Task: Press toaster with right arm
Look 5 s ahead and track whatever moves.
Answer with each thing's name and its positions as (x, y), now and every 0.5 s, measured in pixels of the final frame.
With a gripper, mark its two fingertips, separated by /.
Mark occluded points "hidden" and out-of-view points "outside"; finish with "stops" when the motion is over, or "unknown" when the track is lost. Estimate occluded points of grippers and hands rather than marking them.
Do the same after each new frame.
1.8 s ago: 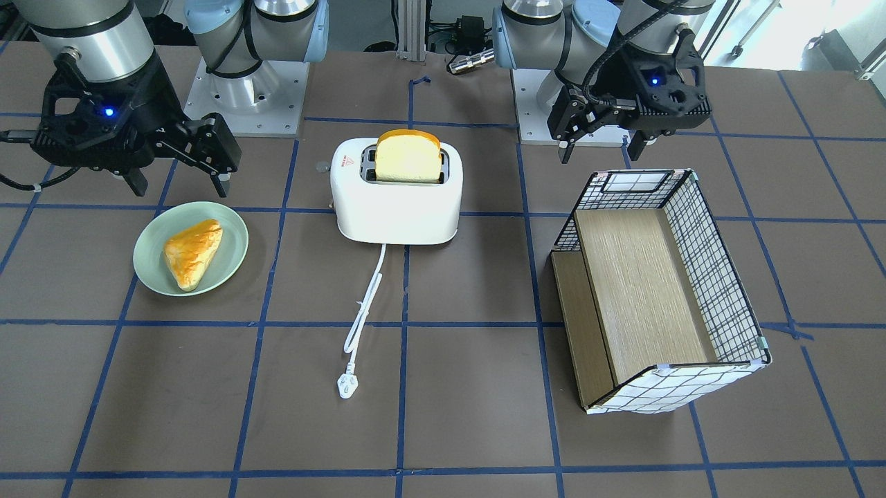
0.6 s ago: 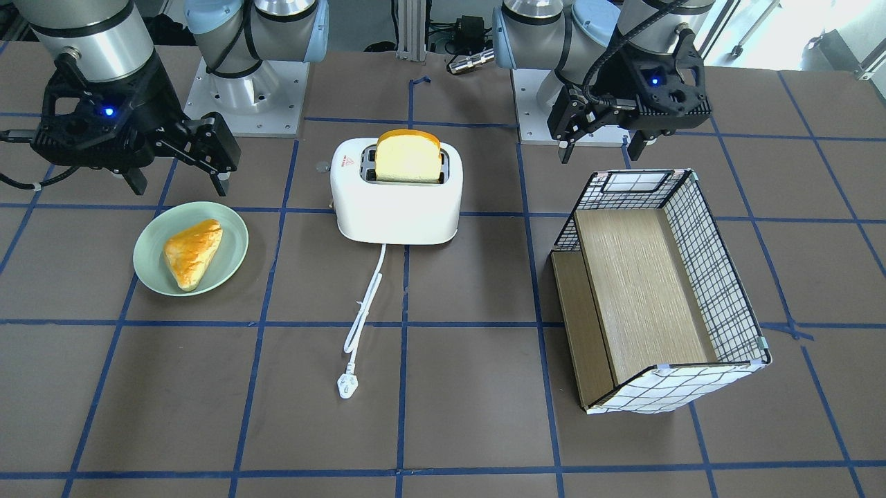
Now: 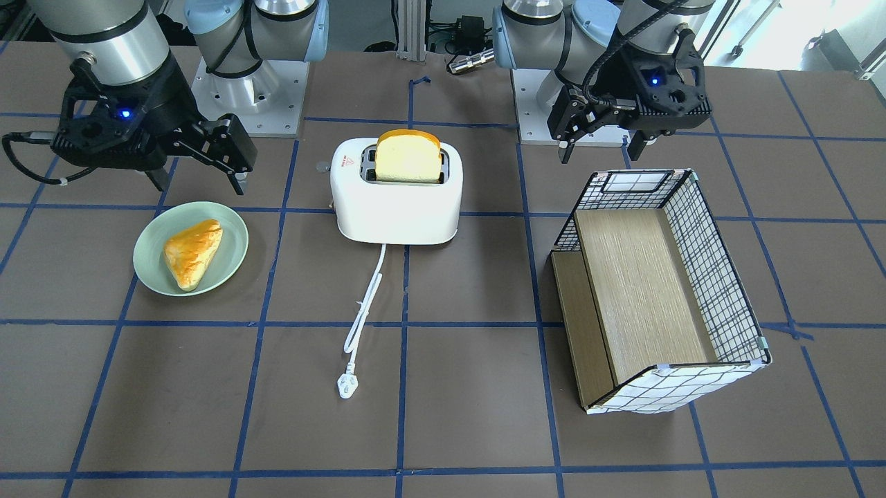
robot's right gripper: (237, 190)/(164, 187) (292, 149)/(232, 145) (291, 136)/(242, 133) (292, 147)/(259, 145) (300, 148)/(300, 148) (321, 152)/(321, 152) (324, 160)/(323, 160) (324, 164)/(324, 164) (325, 169)/(325, 169) (327, 174)/(326, 174) (328, 180)/(328, 180)

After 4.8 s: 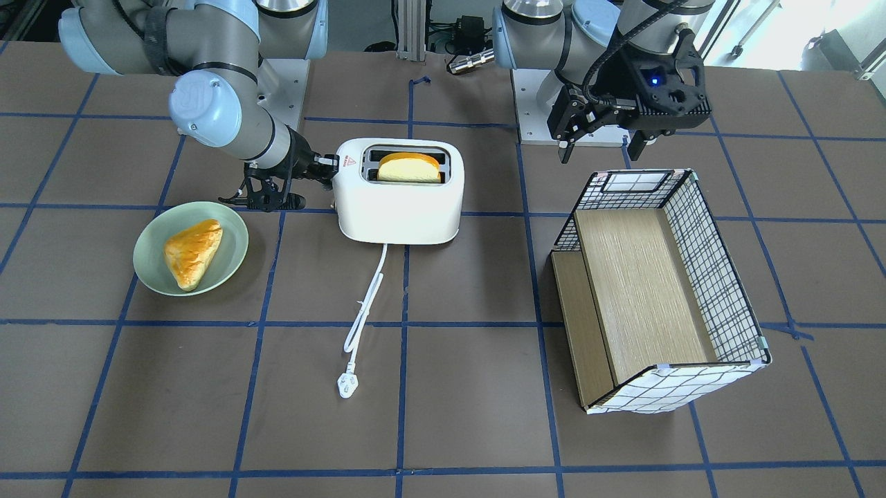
bread slice with orange crust: (410, 181) (411, 174) (413, 167) stops
robot's right gripper: (328, 179)/(327, 179) (329, 183)/(328, 183) (321, 187)/(320, 187) (310, 183)/(309, 183) (283, 184)/(273, 183) (272, 183)/(211, 178) (244, 188)/(170, 185) (242, 176)/(166, 174) (246, 172)/(173, 173) (221, 180)/(141, 183) (217, 197)/(137, 200)

